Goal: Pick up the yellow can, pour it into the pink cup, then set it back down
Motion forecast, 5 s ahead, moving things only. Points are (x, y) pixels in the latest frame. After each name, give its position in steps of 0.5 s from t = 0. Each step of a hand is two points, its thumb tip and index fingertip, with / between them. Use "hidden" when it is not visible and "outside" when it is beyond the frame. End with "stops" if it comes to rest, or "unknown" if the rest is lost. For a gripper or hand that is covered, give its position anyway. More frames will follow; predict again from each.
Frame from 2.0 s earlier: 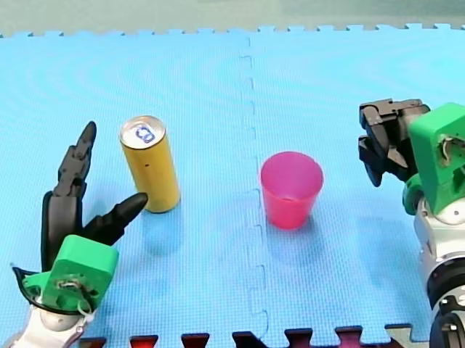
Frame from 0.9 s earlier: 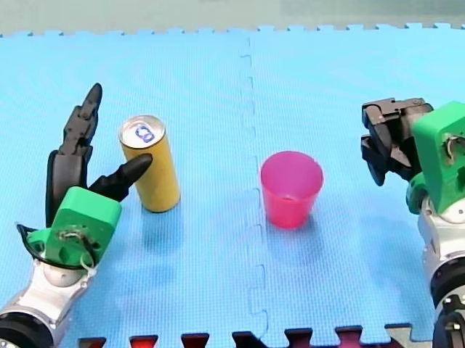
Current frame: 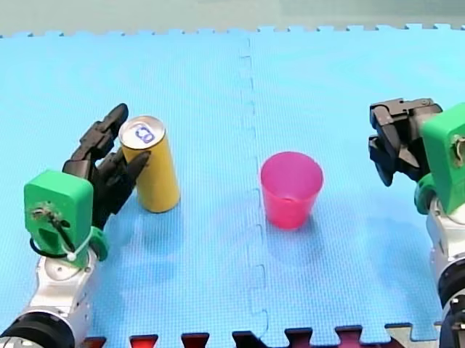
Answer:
yellow can: (150, 165) (150, 165) (150, 165) (150, 165) (150, 165) (150, 165) (151, 163) (154, 164) (162, 165) stops
left robot hand: (148, 154)/(124, 106) (147, 154)/(130, 110) (152, 159)/(133, 113) (161, 171)/(138, 128) (163, 173)/(139, 130) (163, 155)/(130, 113) (169, 152)/(127, 113) (175, 158)/(135, 118) (183, 169)/(151, 126) (174, 163)/(146, 116) (171, 160)/(142, 113)

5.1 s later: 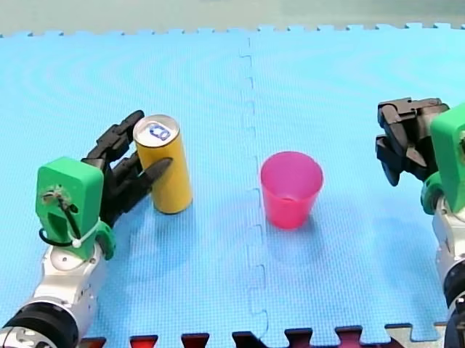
yellow can: (163, 164) (165, 163) (166, 164) (168, 165) (170, 165) (171, 165) (172, 164) (171, 163) (167, 159) (163, 158) (160, 155)
left robot hand: (171, 159)/(142, 112) (181, 164)/(145, 116) (188, 170)/(154, 125) (181, 164)/(156, 120) (173, 157)/(157, 113) (179, 159)/(160, 117) (190, 162)/(165, 122) (188, 158)/(161, 123) (184, 152)/(155, 121) (180, 152)/(152, 120) (178, 149)/(149, 115)

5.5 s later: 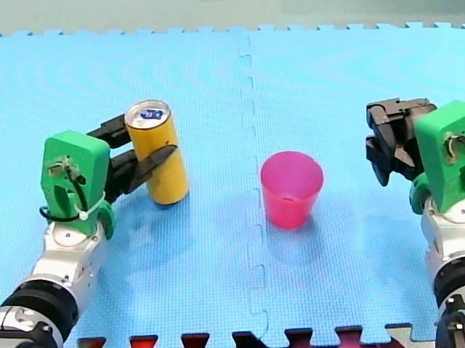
yellow can: (157, 152) (160, 139) (169, 113) (176, 106) (185, 109) (204, 118) (217, 124) (220, 129) (223, 125) (223, 121) (228, 119)
left robot hand: (176, 146)/(146, 111) (180, 134)/(150, 97) (191, 110)/(163, 70) (201, 108)/(174, 63) (211, 112)/(186, 65) (229, 125)/(206, 73) (241, 135)/(221, 78) (245, 143)/(230, 84) (248, 148)/(238, 85) (249, 151)/(244, 85) (250, 153)/(250, 84)
right robot hand: (384, 185)/(368, 140) (382, 184)/(367, 139) (378, 183)/(363, 138) (376, 183)/(360, 138) (373, 183)/(358, 138) (372, 183)/(357, 138) (371, 184)/(357, 139) (371, 186)/(357, 141) (371, 185)/(357, 140) (370, 183)/(357, 138) (369, 180)/(357, 134)

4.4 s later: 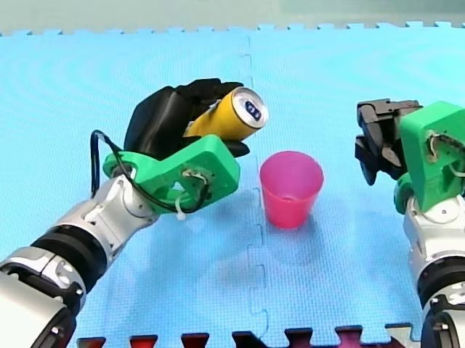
yellow can: (222, 122) (227, 119) (228, 119) (226, 123) (218, 120) (212, 116) (196, 101) (194, 106) (175, 132) (161, 139) (154, 141)
left robot hand: (248, 151)/(242, 85) (251, 152)/(250, 84) (248, 154)/(251, 85) (242, 157)/(250, 89) (237, 153)/(248, 86) (232, 149)/(243, 81) (222, 131)/(210, 60) (224, 130)/(201, 63) (202, 135)/(171, 80) (187, 140)/(153, 86) (179, 142)/(144, 88)
right robot hand: (371, 184)/(357, 138) (370, 181)/(357, 135) (367, 179)/(356, 133) (368, 178)/(357, 132) (368, 180)/(356, 134) (369, 181)/(356, 135) (370, 182)/(357, 136) (373, 182)/(361, 136) (374, 181)/(362, 135) (377, 180)/(364, 134) (381, 180)/(367, 134)

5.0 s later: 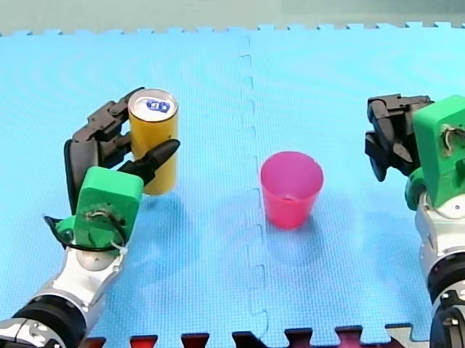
yellow can: (154, 141) (151, 146) (149, 147) (148, 150) (149, 153) (153, 157) (147, 149) (155, 152) (161, 155) (164, 159) (164, 163)
left robot hand: (179, 142)/(144, 88) (166, 142)/(128, 102) (159, 141)/(121, 107) (163, 146)/(126, 104) (174, 155)/(138, 101) (175, 155)/(141, 104) (158, 142)/(121, 108) (169, 147)/(134, 106) (180, 154)/(150, 103) (184, 158)/(154, 106) (179, 158)/(145, 115)
right robot hand: (381, 180)/(368, 134) (384, 180)/(370, 134) (389, 180)/(376, 135) (392, 180)/(378, 135) (393, 180)/(379, 134) (394, 179)/(380, 134) (401, 177)/(387, 132) (409, 176)/(396, 130) (412, 176)/(398, 129) (413, 175)/(399, 129) (415, 175)/(402, 129)

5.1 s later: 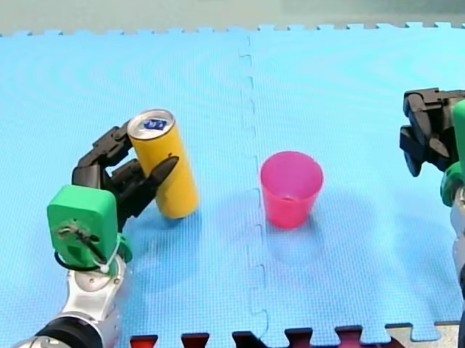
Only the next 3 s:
yellow can: (163, 163) (163, 170) (166, 169) (168, 171) (164, 168) (161, 174) (161, 173)
left robot hand: (177, 158)/(142, 117) (177, 156)/(148, 109) (185, 159)/(150, 103) (196, 166)/(160, 100) (192, 170)/(145, 93) (166, 183)/(123, 110) (149, 192)/(105, 116)
right robot hand: (416, 175)/(403, 129) (415, 175)/(402, 128) (414, 175)/(401, 129) (415, 175)/(402, 128) (413, 175)/(400, 129) (409, 175)/(395, 130) (403, 175)/(389, 130)

